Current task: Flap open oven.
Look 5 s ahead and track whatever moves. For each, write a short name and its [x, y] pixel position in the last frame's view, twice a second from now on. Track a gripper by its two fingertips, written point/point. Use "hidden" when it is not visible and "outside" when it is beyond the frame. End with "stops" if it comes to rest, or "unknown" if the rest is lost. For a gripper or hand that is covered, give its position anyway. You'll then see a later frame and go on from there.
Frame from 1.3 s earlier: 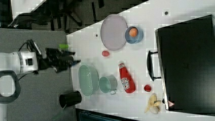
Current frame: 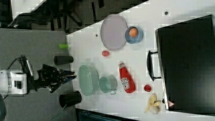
oven door with black handle: [159, 66] [159, 66] [159, 66] [159, 66] [159, 66] [158, 66] [157, 66] [156, 65] [155, 65] [152, 64] [152, 64]
robot gripper: [75, 73]/[76, 77] [91, 75]/[93, 78] [109, 75]/[111, 78] [128, 72]/[129, 74] [147, 69]/[147, 71] [156, 68]/[155, 69] [155, 67]/[154, 68] [153, 66]/[152, 67] [151, 66]/[150, 67] [147, 66]/[146, 67] [146, 68]/[145, 69]

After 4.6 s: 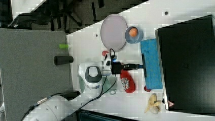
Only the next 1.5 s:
robot gripper: [145, 66]/[145, 67] [145, 69]/[144, 70] [125, 65]/[125, 67] [105, 61]/[106, 64]

